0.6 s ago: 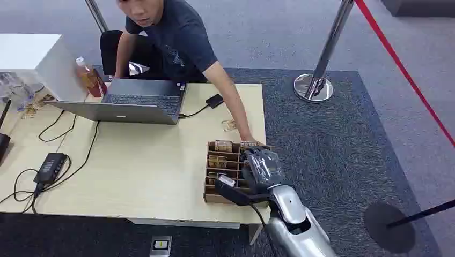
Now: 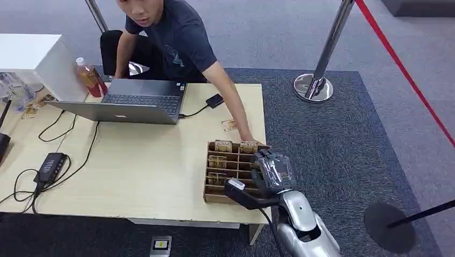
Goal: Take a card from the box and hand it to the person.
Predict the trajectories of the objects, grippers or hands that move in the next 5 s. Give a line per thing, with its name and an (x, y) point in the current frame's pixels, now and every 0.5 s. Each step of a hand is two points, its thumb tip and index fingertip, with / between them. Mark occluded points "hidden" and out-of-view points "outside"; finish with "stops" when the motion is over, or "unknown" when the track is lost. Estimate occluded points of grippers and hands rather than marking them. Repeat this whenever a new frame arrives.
five-fingered robot hand: (254, 169)/(252, 157) (251, 164)/(248, 152) (247, 159)/(243, 148) (247, 158)/(242, 147) (247, 158)/(242, 147) (247, 158)/(242, 147) (272, 172)/(269, 162) (285, 176)/(282, 165) (281, 164)/(278, 153) (275, 163)/(272, 152) (270, 169)/(268, 158)
human hand: (244, 146)/(263, 149) (244, 146)/(262, 149) (244, 146)/(260, 150) (244, 146)/(260, 150) (251, 140)/(265, 143) (263, 130)/(274, 133) (262, 124)/(268, 124) stops

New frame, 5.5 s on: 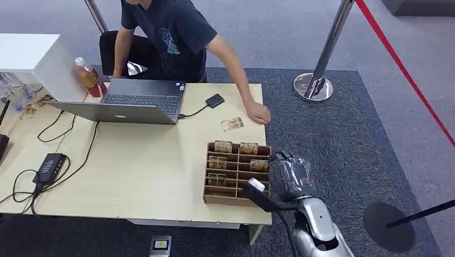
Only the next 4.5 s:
gold hotel card: (259, 166) (259, 166) (259, 166) (259, 166) (261, 165) (259, 158) (252, 144) (239, 123) (226, 113) (230, 114)
five-fingered robot hand: (271, 170)/(268, 160) (267, 165)/(267, 153) (262, 169)/(261, 154) (259, 168)/(259, 156) (258, 167)/(260, 158) (260, 164)/(261, 156) (257, 153)/(257, 146) (249, 131)/(247, 124) (235, 119)/(233, 110) (262, 136)/(279, 97)
human hand: (261, 123)/(267, 124) (261, 123)/(267, 124) (261, 123)/(267, 124) (262, 123)/(268, 124) (262, 123)/(268, 124) (262, 123)/(268, 124) (256, 121)/(259, 126) (242, 117)/(235, 132) (226, 109)/(220, 113) (232, 111)/(236, 114)

